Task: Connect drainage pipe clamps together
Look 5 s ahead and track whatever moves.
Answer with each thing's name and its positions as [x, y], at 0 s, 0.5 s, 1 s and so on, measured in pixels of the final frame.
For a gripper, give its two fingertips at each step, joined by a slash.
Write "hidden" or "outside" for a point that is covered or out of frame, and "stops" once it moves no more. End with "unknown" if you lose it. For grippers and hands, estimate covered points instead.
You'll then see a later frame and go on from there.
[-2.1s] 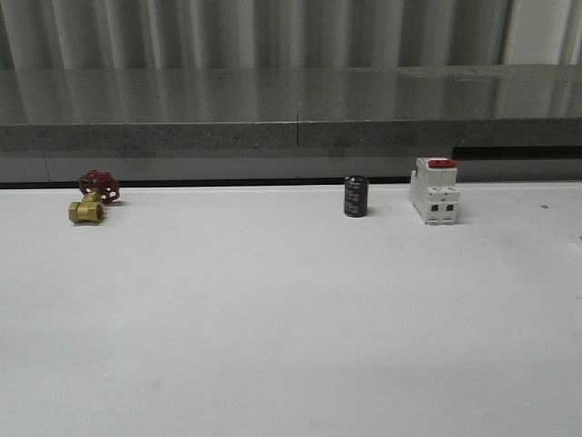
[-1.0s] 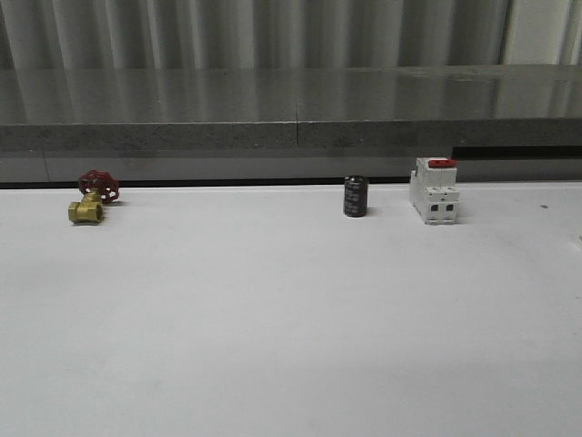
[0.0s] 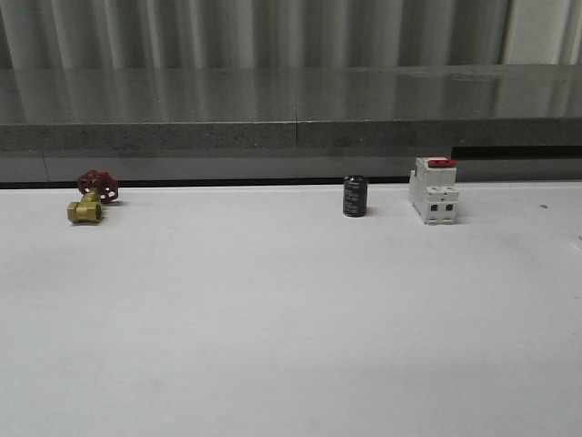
white half-ring pipe clamp: hidden hidden hidden hidden hidden hidden hidden hidden [191, 269] [205, 268] [209, 267]
robot's left gripper: outside outside outside outside outside outside outside outside [125, 269]/[142, 266] [162, 288]/[178, 285] [163, 288]/[181, 285]

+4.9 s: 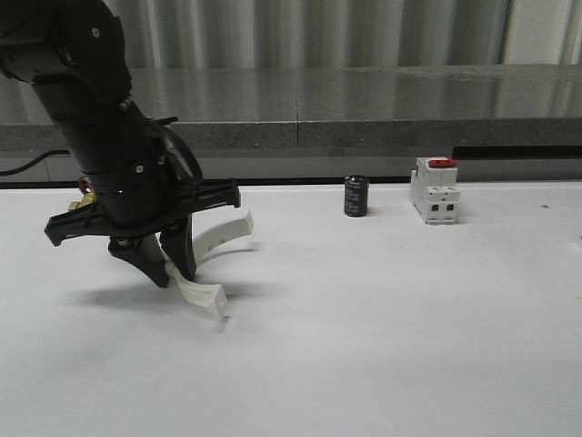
white half-ring pipe clamp: [208, 265] [211, 277] stops
robot's left gripper: [164, 288]/[180, 285] [147, 282]/[207, 274] [65, 173]/[127, 168] outside outside stops

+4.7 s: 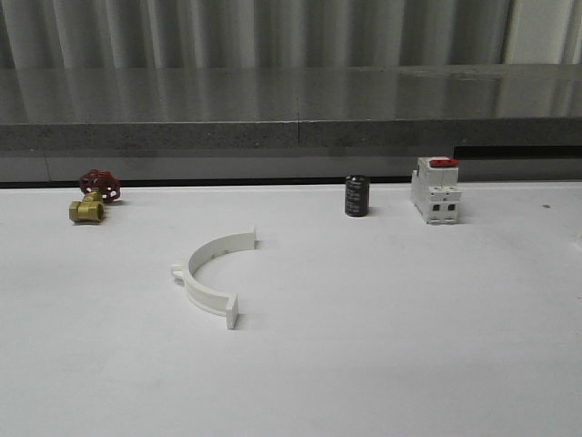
white half-ring pipe clamp: hidden hidden hidden hidden [459, 208] [340, 225] [306, 263] [292, 262] [281, 266] [277, 272] [277, 277]
robot's right gripper: outside outside outside outside [493, 219]/[515, 222] [363, 226]/[384, 227] [326, 262]/[347, 263] [314, 265]/[334, 267] [304, 270]/[324, 272] [301, 275]/[322, 278] [279, 262]/[335, 269]

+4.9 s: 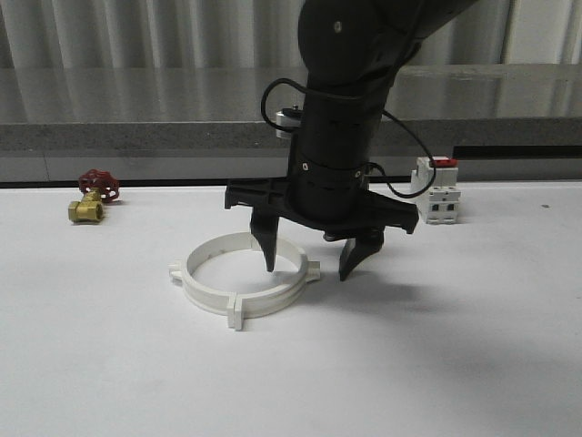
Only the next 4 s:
robot's right gripper: [281, 267]/[336, 277] [339, 158]/[395, 159] outside outside stops

